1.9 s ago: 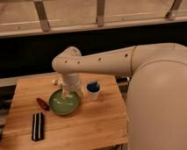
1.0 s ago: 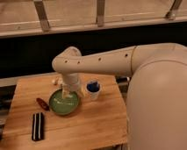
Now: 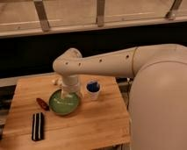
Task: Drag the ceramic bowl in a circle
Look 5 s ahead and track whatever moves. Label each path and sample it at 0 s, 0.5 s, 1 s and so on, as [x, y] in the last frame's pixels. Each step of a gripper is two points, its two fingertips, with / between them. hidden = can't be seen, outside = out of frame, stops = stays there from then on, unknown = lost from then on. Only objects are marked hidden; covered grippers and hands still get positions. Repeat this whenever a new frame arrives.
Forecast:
green ceramic bowl: [64, 102] [64, 102] [64, 102] [64, 102] [64, 102] [64, 102] [63, 101] [58, 107] [60, 106] [70, 106] [76, 104]
robot's right gripper: [64, 98]/[82, 97] [62, 98]/[80, 97] [62, 98]/[79, 96] [67, 100]/[84, 100] [68, 104]/[84, 106] [66, 107]/[81, 109] [69, 109]/[78, 111] [71, 108]/[72, 108] [72, 102]/[73, 103] [82, 105]/[84, 105] [91, 106]/[92, 106]

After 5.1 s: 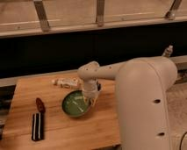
green ceramic bowl: [77, 104] [61, 102] [47, 107] [58, 107] [77, 105] [68, 102] [58, 100] [54, 101] [66, 104] [77, 104] [73, 104]
dark red oblong object: [41, 105] [40, 105] [28, 109] [32, 108] stops
white cup with blue contents: [94, 90] [94, 90] hidden [94, 90] [97, 87] hidden hidden hidden hidden [98, 87] hidden
robot's right gripper: [90, 105]/[91, 105] [76, 102]/[77, 102] [61, 105]/[62, 105] [71, 107]/[73, 107] [90, 106]/[91, 106] [89, 103]/[91, 103] [72, 99]/[74, 99] [65, 98]/[66, 98] [77, 101]/[78, 101] [92, 104]/[93, 104] [84, 103]/[92, 102]

